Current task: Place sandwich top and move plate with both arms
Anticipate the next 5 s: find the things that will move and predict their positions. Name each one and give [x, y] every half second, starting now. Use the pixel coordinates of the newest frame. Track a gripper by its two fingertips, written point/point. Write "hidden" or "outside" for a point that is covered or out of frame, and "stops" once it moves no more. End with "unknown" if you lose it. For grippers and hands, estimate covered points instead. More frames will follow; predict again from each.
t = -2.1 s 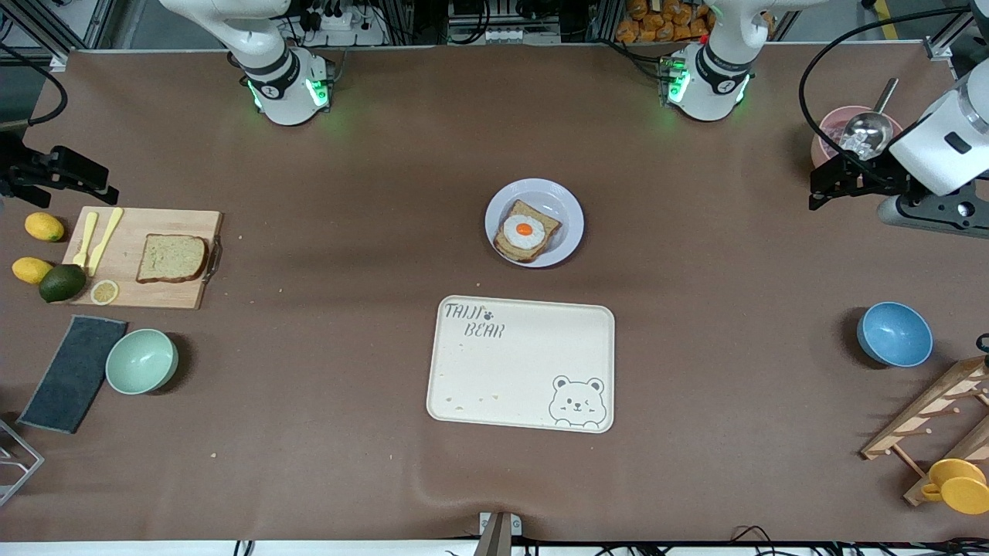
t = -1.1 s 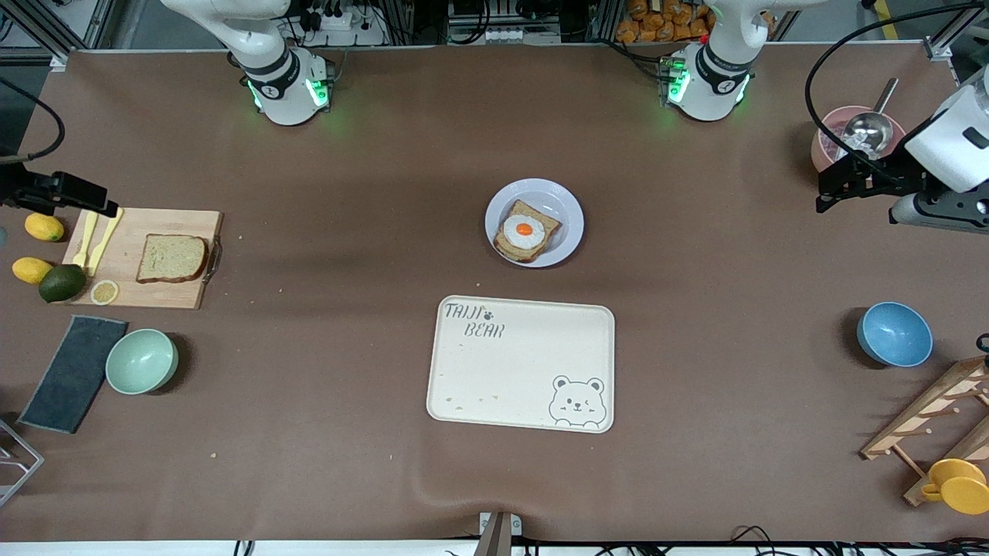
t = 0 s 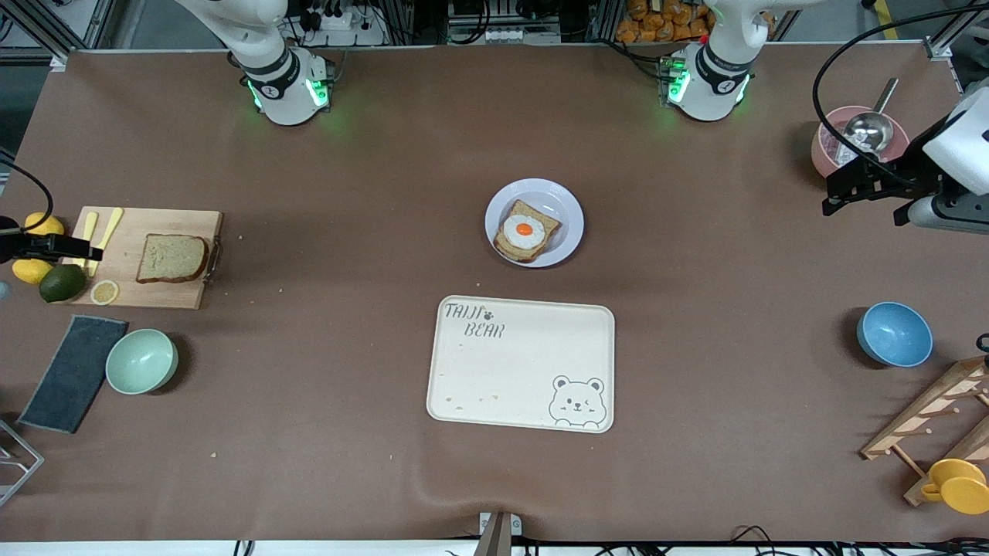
plain bread slice: [173, 258] [173, 258] [173, 258] [173, 258] [174, 258] [177, 257] [180, 256] [201, 258] [266, 263] [347, 253] [425, 239]
robot's right gripper: [58, 256]/[99, 255] [79, 266]/[110, 263] [101, 269]/[128, 264] [123, 271]/[144, 266] [140, 265]/[153, 261] [144, 264]/[148, 262] [147, 263]/[148, 262] [154, 267]/[155, 266] [232, 275]/[233, 274] [311, 263]/[313, 263] [395, 242]/[397, 242]

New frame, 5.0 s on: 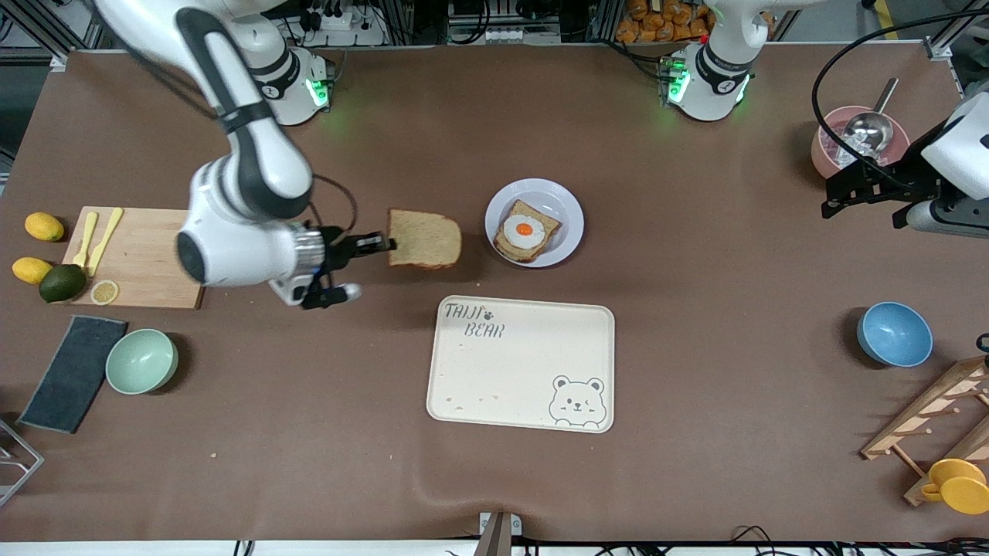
plain bread slice: [423, 239] [479, 219] [510, 212] [520, 217] stops
robot's left gripper: [826, 213]/[891, 222] [826, 213]/[891, 222] [827, 213]/[892, 222] [826, 214]/[891, 223] [826, 214]/[891, 223] [826, 215]/[890, 223] [825, 216]/[889, 224] [812, 218]/[871, 226] [789, 226]/[837, 236] [747, 228]/[777, 245] [678, 238]/[699, 255]
robot's right gripper: [392, 243]/[394, 243] [448, 224]/[450, 224] [485, 209]/[487, 208] [494, 215]/[496, 214] [489, 221]/[507, 220] [469, 237]/[503, 238] [416, 269]/[450, 273] [288, 295]/[325, 292] [158, 297]/[200, 287] [74, 207]/[130, 200] [54, 152]/[119, 151]

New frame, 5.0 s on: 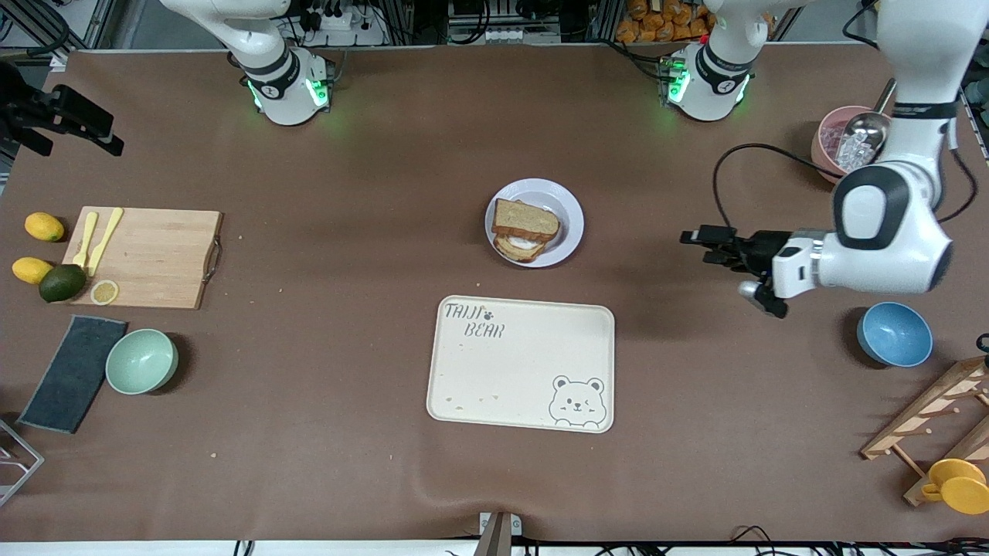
plain bread slice: [527, 221] [527, 221] [527, 221] [527, 221] [527, 221] [526, 221] [521, 221] [526, 218] [530, 224] [533, 247] [542, 291]
white round plate: [535, 222] [535, 222] [535, 222] [535, 222] [535, 222] [534, 222] [530, 221] [531, 221] [535, 227] [538, 249] [547, 289]
bread slice with fried egg: [525, 232] [525, 232] [525, 232] [525, 232] [525, 232] [525, 232] [522, 232] [524, 232] [527, 239] [533, 264] [544, 308]
robot's left gripper: [680, 238]/[702, 256] [632, 232]/[652, 250] [597, 228]/[615, 246] [579, 219]/[593, 239] [571, 217]/[583, 236] [563, 216]/[574, 234] [558, 221]/[563, 230] [562, 228]/[563, 229] [566, 233]/[567, 235] [573, 252]/[573, 253] [596, 296]/[597, 297]
robot's right gripper: [54, 151]/[119, 150] [62, 187]/[125, 187] [56, 201]/[118, 202] [46, 205]/[110, 208] stops

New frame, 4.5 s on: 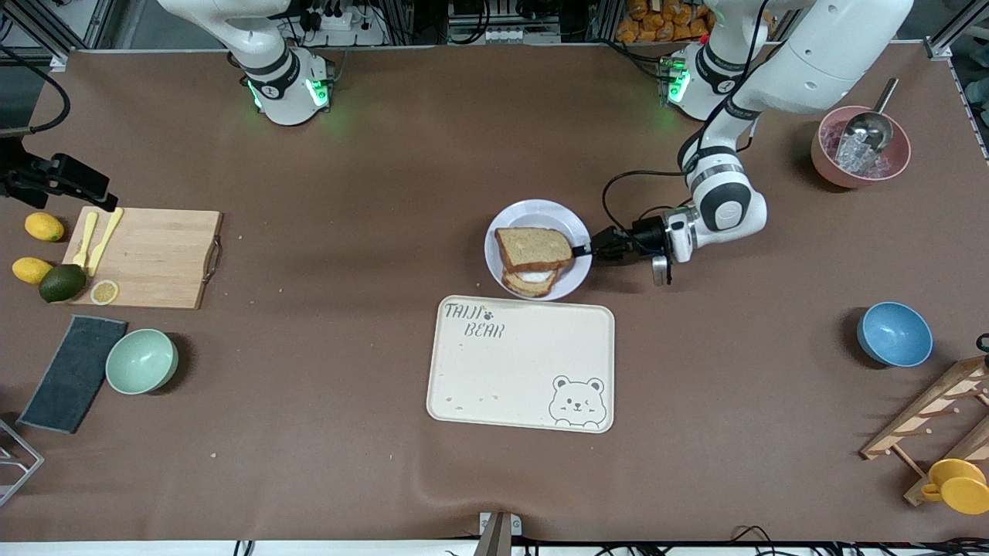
plain bread slice: [533, 249] [543, 293] [552, 338] [548, 357] stops
white round plate: [538, 250] [547, 292] [557, 333] [554, 351] stops
bread slice with fried egg: [533, 266] [545, 311] [556, 356] [553, 374] [542, 372] stops
robot's left gripper: [573, 254]/[574, 255] [597, 299]/[598, 299] [604, 334]/[605, 334] [579, 344]/[580, 344] [579, 346]/[580, 346] [583, 350]/[590, 353] [601, 358]/[613, 361] [622, 362]/[645, 369] [665, 365]/[695, 375] [693, 359]/[726, 372] [727, 357]/[764, 373]

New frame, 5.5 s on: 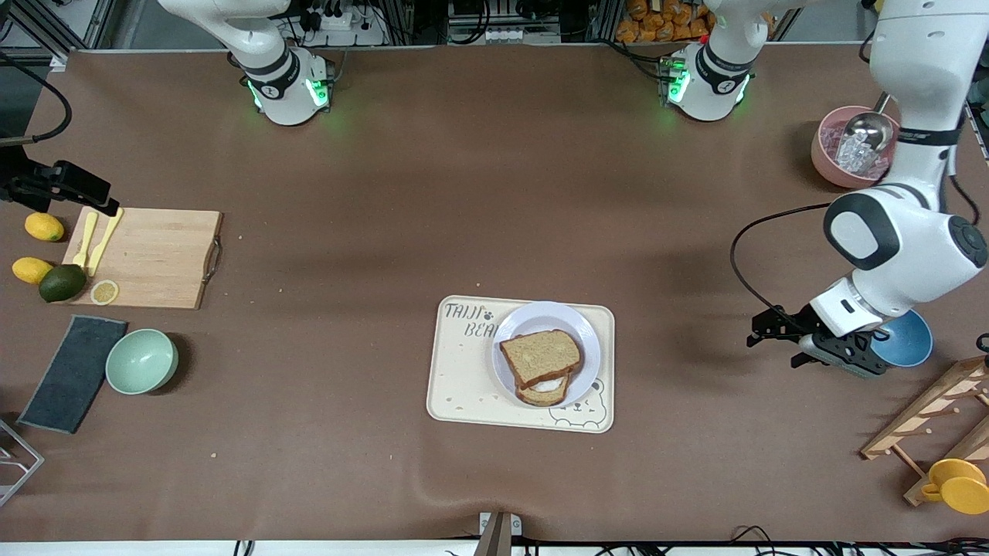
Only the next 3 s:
robot's left gripper: [750, 345]/[791, 363] [765, 324]/[812, 340] [791, 271]/[846, 283] [837, 222]/[901, 229] [832, 195]/[899, 204] [823, 173]/[891, 183] [830, 170]/[899, 174]

